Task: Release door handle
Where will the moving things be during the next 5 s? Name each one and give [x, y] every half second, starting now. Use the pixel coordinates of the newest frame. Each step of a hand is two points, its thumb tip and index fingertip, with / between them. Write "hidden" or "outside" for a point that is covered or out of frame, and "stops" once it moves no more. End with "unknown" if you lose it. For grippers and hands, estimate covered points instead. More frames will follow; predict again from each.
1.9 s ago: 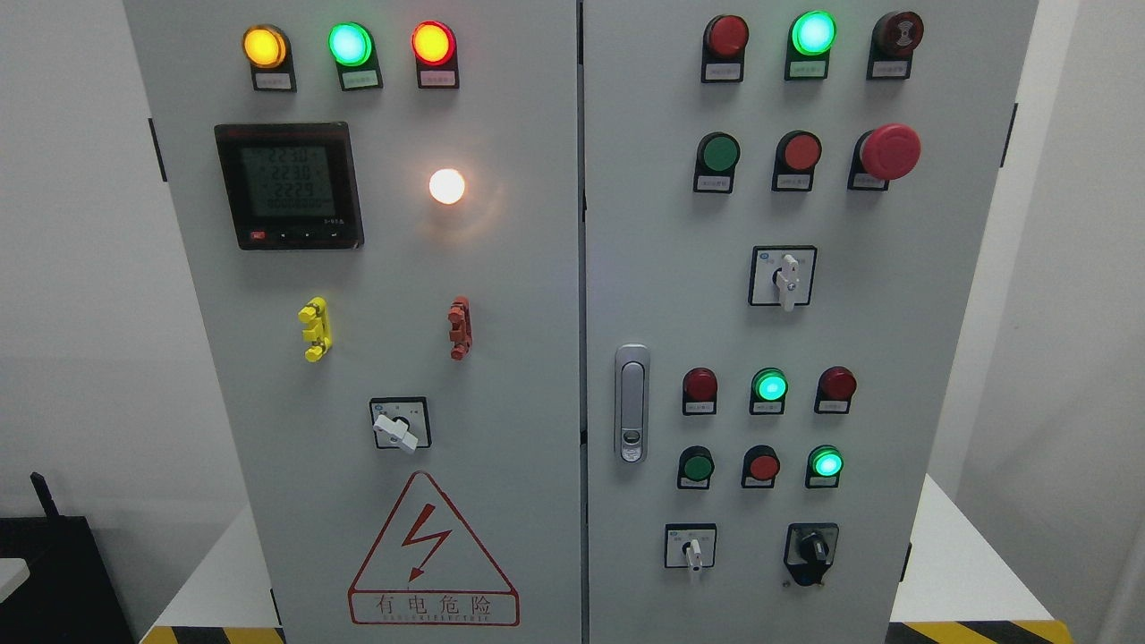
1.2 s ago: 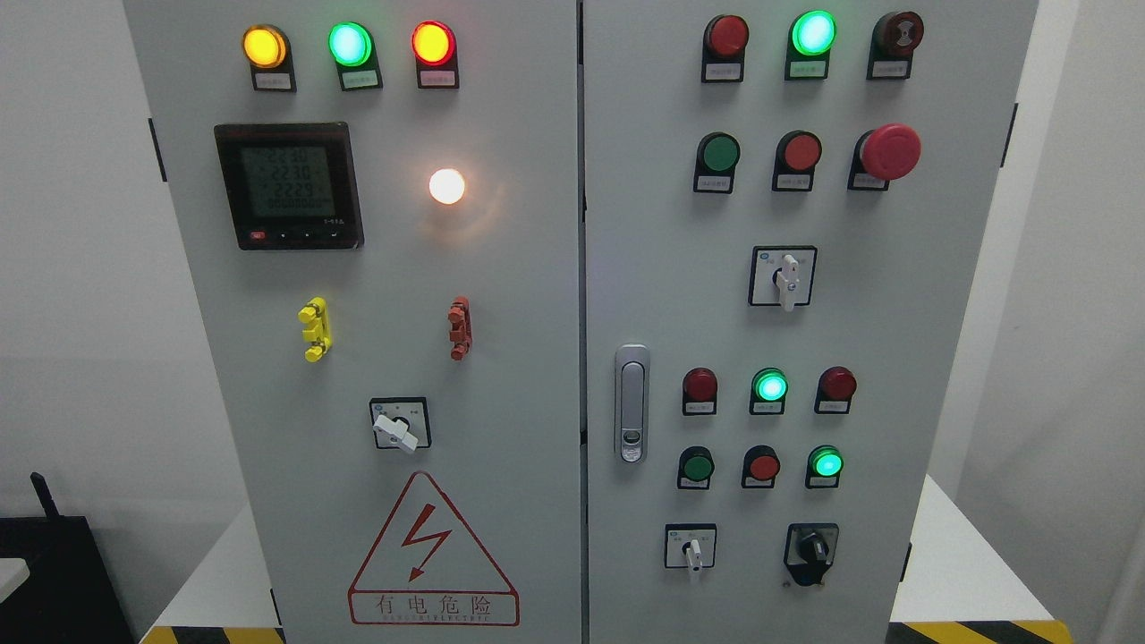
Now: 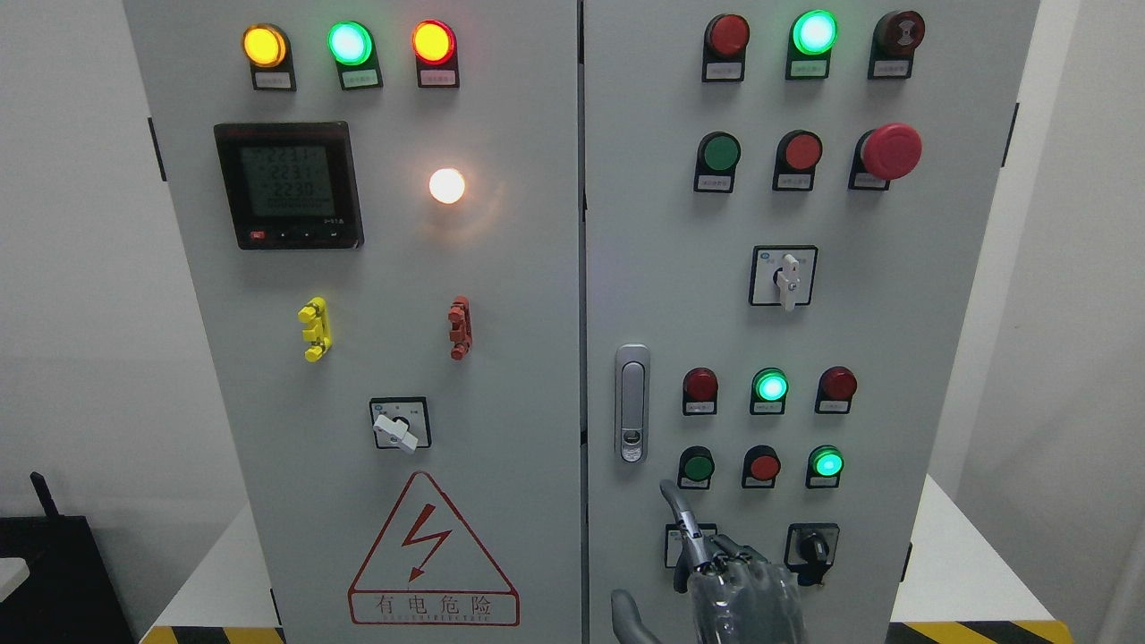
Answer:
five-fingered robot hand: [619, 592]/[666, 483] [594, 564]/[632, 456] [590, 556]/[628, 456] [594, 555]/[628, 453] stops

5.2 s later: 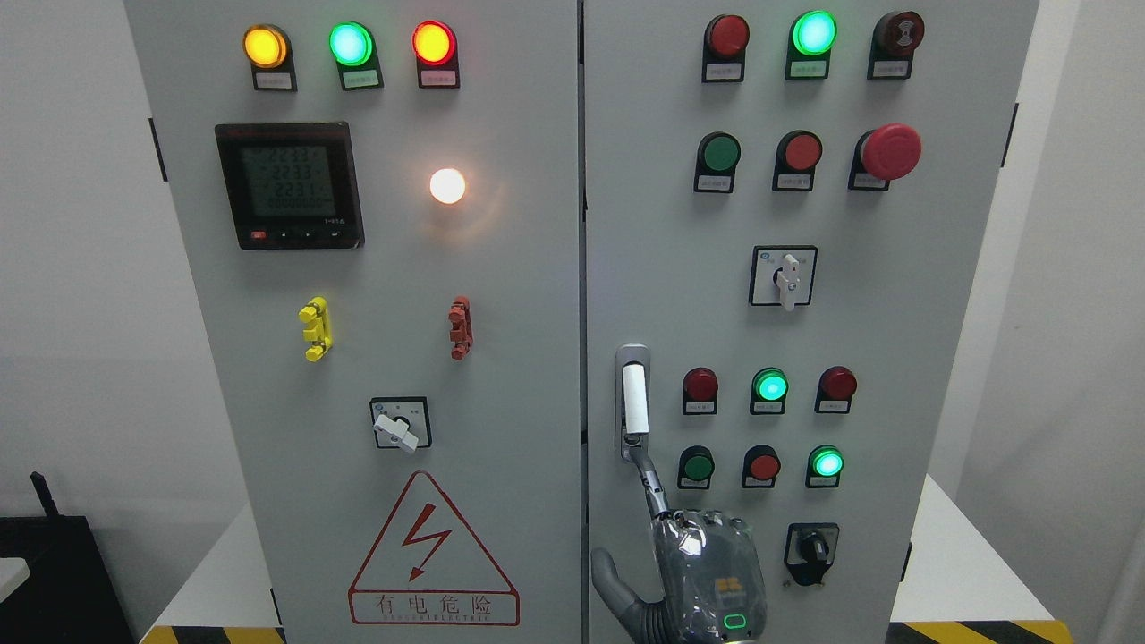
five-fingered robot hand: [598, 549]/[632, 447] [598, 547]/[633, 443] [598, 544]/[635, 440] [613, 533]/[640, 492] [608, 526]/[656, 529] [599, 496]/[661, 518] [596, 474]/[664, 505] [605, 453]/[674, 485] [617, 435]/[680, 476] stops

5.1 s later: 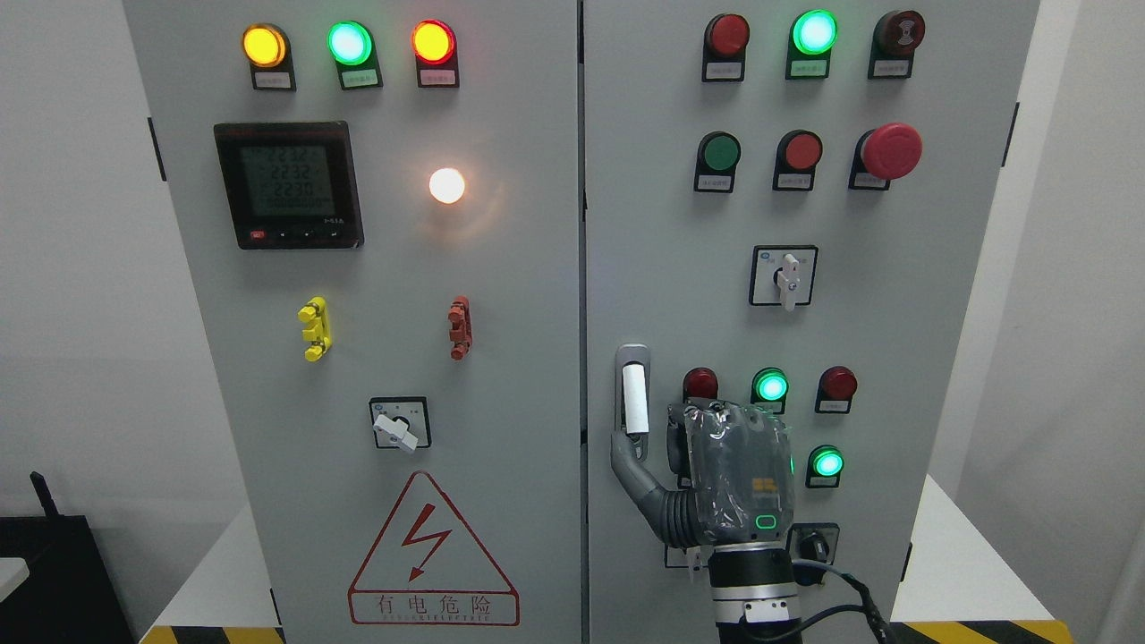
silver door handle lever: [635, 397] [637, 397] [639, 397] [641, 397] [645, 397] [649, 395] [650, 394] stops
five-fingered robot hand: [619, 429]/[680, 472] [621, 428]/[678, 471] [623, 427]/[682, 472] [626, 426]/[685, 474] [634, 423]/[690, 473] [646, 420]/[698, 465] [649, 420]/[702, 462] [652, 420]/[705, 460] [659, 417]/[709, 457] [666, 412]/[715, 454] [671, 409]/[719, 452]

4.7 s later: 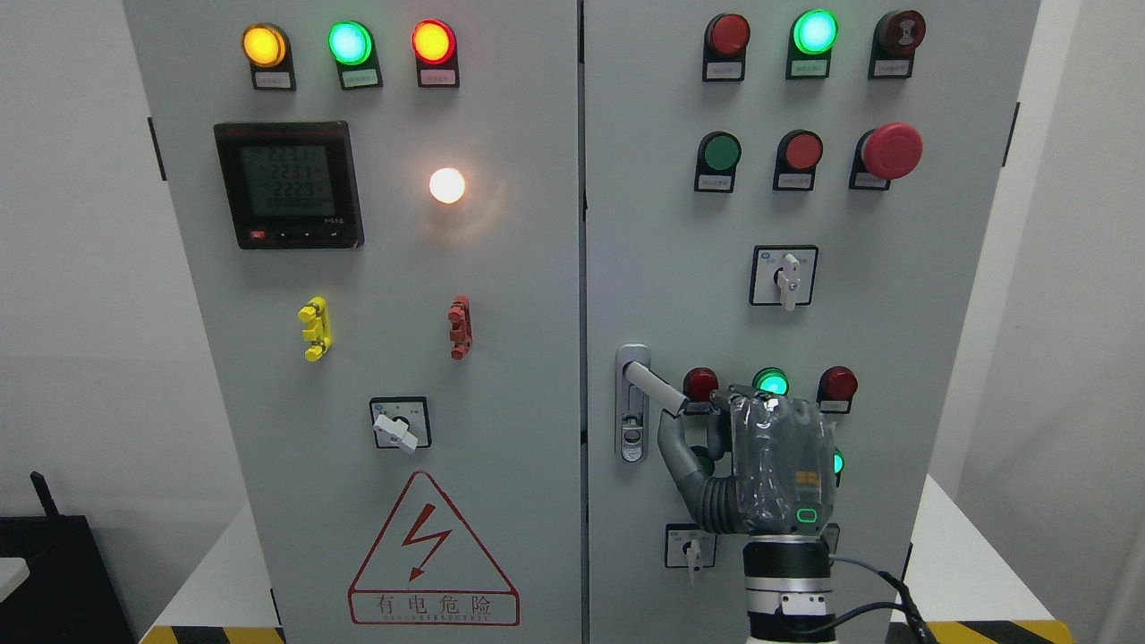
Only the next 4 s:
five-fingered robot hand: [669, 410]/[717, 453] [673, 408]/[721, 451] [676, 404]/[723, 449] [678, 399]/[725, 445] [678, 406]/[725, 458] [692, 457]/[732, 499] [728, 498]/[755, 471] [758, 521]/[798, 446] [776, 535]/[825, 431]

